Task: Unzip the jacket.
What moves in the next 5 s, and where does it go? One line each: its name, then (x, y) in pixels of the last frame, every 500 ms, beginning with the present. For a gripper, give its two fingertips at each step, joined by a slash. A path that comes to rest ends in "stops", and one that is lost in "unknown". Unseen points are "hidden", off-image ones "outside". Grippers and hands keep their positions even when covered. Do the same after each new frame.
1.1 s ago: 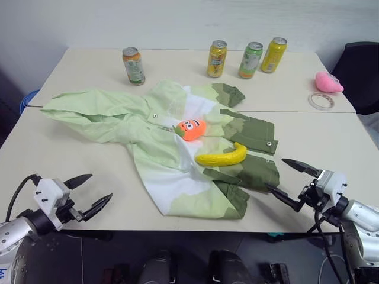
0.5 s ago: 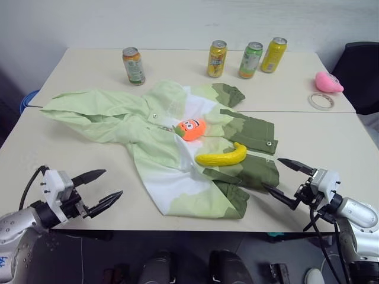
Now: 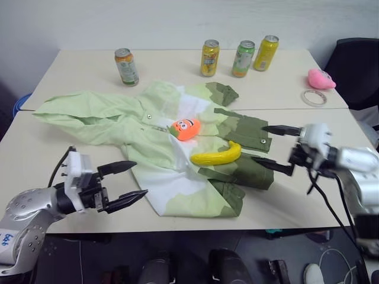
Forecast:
yellow banana: (218, 156) (230, 152) (297, 109) (309, 133) (316, 137) (315, 137) (310, 135) (312, 136) (314, 136) stops
green and white hooded jacket: (169, 145) (173, 145) (175, 145) (168, 145) (176, 145) (176, 155) (175, 172) (175, 182) (175, 187) stops
orange carrot plush zipper charm: (185, 129) (189, 129) (190, 129) (183, 128) (192, 129) (194, 141) (196, 162) (201, 181) (203, 185) (203, 187) (215, 183)
left gripper: (137, 163)/(148, 191) (152, 162)/(164, 190) (144, 155)/(159, 178) (130, 146)/(144, 165) (116, 132)/(129, 155) (120, 148)/(129, 166) (121, 189)/(124, 197) (121, 214)/(123, 228) (122, 209)/(124, 237) (148, 189)/(154, 216) (164, 177)/(171, 201)
right gripper: (261, 128)/(250, 157) (229, 143)/(228, 160) (298, 104)/(288, 111) (297, 114)/(299, 120) (256, 140)/(245, 168) (244, 175)/(237, 196) (258, 193)/(254, 203) (270, 194)/(269, 207) (263, 180)/(263, 208) (229, 175)/(226, 198) (220, 169)/(215, 185)

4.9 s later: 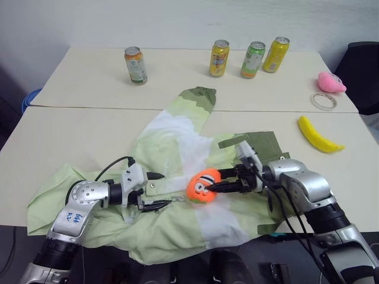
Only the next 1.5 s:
yellow banana: (317, 137) (314, 135) (310, 134) (306, 133)
orange carrot plush zipper charm: (204, 186) (258, 168) (312, 150) (343, 141)
left gripper: (165, 176)/(172, 201) (160, 178)/(167, 202) (154, 179)/(162, 204) (140, 173)/(149, 199)
right gripper: (210, 172)/(205, 188) (261, 159)/(256, 171) (311, 146)/(307, 154) (377, 124)/(351, 128)

